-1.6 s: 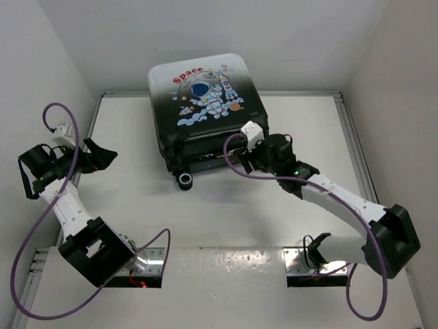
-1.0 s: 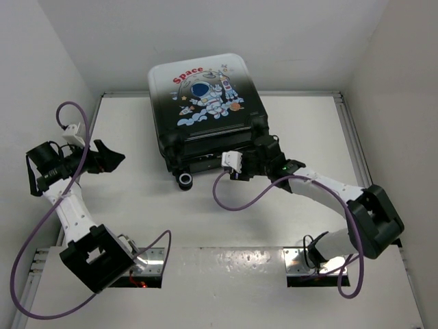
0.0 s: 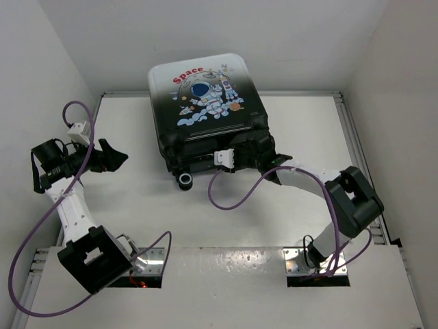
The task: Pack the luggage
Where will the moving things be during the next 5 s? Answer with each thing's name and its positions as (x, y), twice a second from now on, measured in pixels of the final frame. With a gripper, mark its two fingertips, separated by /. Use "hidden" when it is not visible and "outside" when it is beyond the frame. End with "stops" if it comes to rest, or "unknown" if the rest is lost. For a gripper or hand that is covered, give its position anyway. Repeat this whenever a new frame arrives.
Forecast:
robot's left gripper: (109, 153)/(126, 155) (108, 152)/(125, 153) (107, 152)/(125, 153) (110, 150)/(127, 152) (111, 149)/(128, 151) (109, 146)/(126, 148) (108, 145)/(125, 146) (110, 148)/(126, 149) (151, 161)/(163, 166) (159, 152)/(179, 152) (162, 148)/(185, 149)
robot's right gripper: (225, 159)/(225, 152) (224, 157)/(225, 152) (228, 163)/(230, 154) (232, 163)/(238, 157) (222, 183)/(231, 178) (218, 172)/(230, 169) (213, 160)/(223, 158) (217, 159)/(217, 159) (219, 159)/(219, 159) stops

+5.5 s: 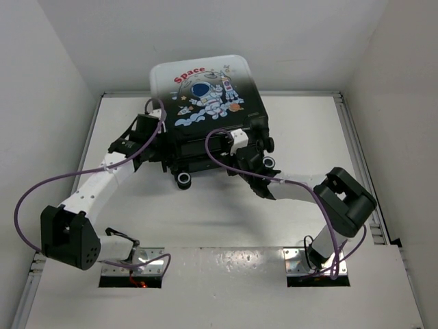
space-themed suitcase: (207, 114) (205, 113) (208, 112) (209, 107) (203, 106) (200, 107) (170, 120) (159, 126) (162, 121) (164, 118) (164, 118)
robot's left gripper: (164, 154)/(178, 152) (159, 153)/(172, 150) (151, 147)/(164, 146) (141, 123)/(153, 125) (133, 117)/(145, 120) (100, 77)/(129, 86) (106, 127)/(129, 132) (125, 135)/(143, 144) (127, 123)/(146, 132) (116, 157)/(136, 169) (115, 159)/(133, 172)
robot's right gripper: (226, 159)/(226, 159) (249, 158)/(249, 158) (264, 155)/(264, 155) (261, 143)/(261, 143) (263, 110)/(263, 110) (254, 119)/(254, 119) (205, 146)/(205, 146) (189, 163)/(189, 163) (254, 146)/(254, 146) (226, 155)/(233, 149) (214, 158)/(220, 153)

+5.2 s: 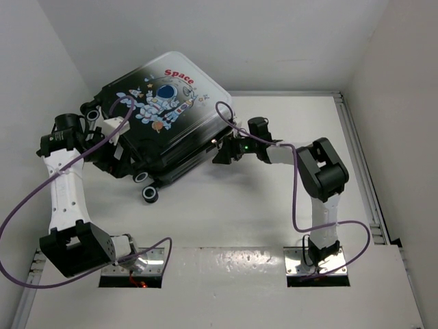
space-themed suitcase: (164, 118) (164, 118) (164, 117) (164, 117) (164, 117) (166, 119) (171, 131) (178, 132) (180, 120) (173, 107) (164, 107)
robot's left gripper: (114, 158)/(132, 170) (111, 157)/(130, 169) (107, 162)/(126, 174) (121, 163)/(137, 178) (140, 159)/(156, 173) (145, 164)/(152, 173) (129, 171)/(133, 183) (129, 170)/(132, 182) (128, 156)/(132, 168) (122, 135)/(127, 147) (119, 134)/(124, 145)
robot's right gripper: (214, 160)/(220, 156) (212, 153)/(218, 150) (214, 147)/(214, 147) (213, 146)/(213, 146) (213, 145)/(213, 145) (216, 148)/(217, 148) (212, 178)/(212, 178) (242, 170)/(243, 170) (251, 151)/(251, 151) (239, 116)/(240, 115) (231, 107)/(231, 107)

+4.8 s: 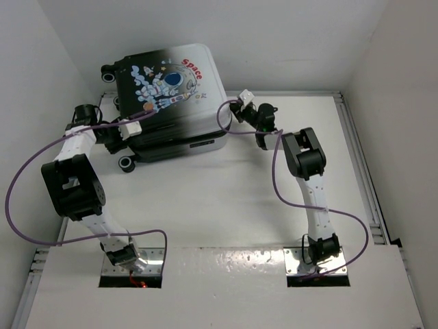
space-themed suitcase: (170, 104) (156, 112) (143, 120) (134, 125) (134, 125) (134, 125) (134, 125) (134, 125) (133, 126) (136, 129) (144, 130)
robot's left gripper: (120, 135)/(125, 146) (113, 133)/(117, 145) (76, 125)/(96, 145) (112, 104)/(125, 115) (164, 65)/(179, 74) (185, 74)/(202, 81) (188, 76)/(196, 80) (191, 79)/(195, 81) (191, 80)/(196, 82) (163, 110)/(176, 118) (196, 175)/(203, 187)
robot's right gripper: (232, 103)/(233, 103) (225, 123)/(225, 122) (195, 147)/(196, 147) (179, 166)/(179, 166) (180, 166)/(180, 165) (182, 167)/(183, 166) (182, 163)/(182, 162) (195, 139)/(195, 139) (205, 117)/(206, 116) (208, 125)/(208, 124) (217, 140)/(217, 140)

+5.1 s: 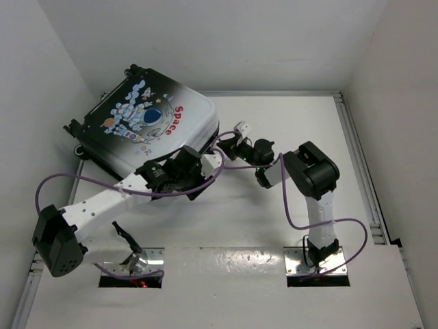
space-themed suitcase: (146, 130) (154, 131) (157, 131) (155, 132) (151, 134) (152, 132) (153, 132) (153, 132) (153, 131) (153, 133) (151, 142)
robot's left gripper: (194, 179)/(201, 190) (199, 175)/(208, 184) (202, 173)/(209, 180) (199, 180)/(201, 182) (194, 182)/(201, 199) (190, 169)/(199, 191) (200, 187)/(203, 203) (197, 176)/(203, 192) (199, 173)/(205, 185) (198, 180)/(200, 183) (177, 200)/(178, 203)
robot's right gripper: (221, 141)/(221, 141) (232, 145)/(232, 144) (232, 145)/(232, 145) (230, 144)/(231, 144) (224, 147)/(224, 146) (226, 143)/(227, 142) (227, 143)/(228, 143) (227, 143)/(227, 143) (227, 143)/(228, 143) (228, 145)/(229, 145) (226, 157)/(226, 156)

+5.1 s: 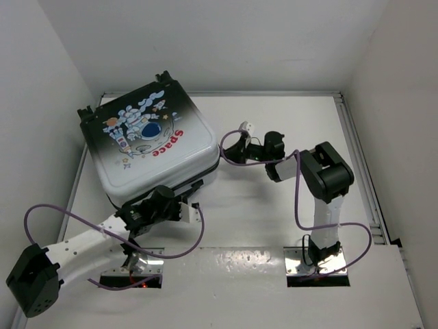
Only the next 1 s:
space-themed suitcase: (151, 144) (145, 135) (151, 130)
robot's left gripper: (177, 199)/(177, 203) (180, 186)/(181, 196) (203, 107)/(222, 132)
robot's right gripper: (224, 152)/(224, 152) (217, 134)/(218, 133) (260, 116)/(279, 106)

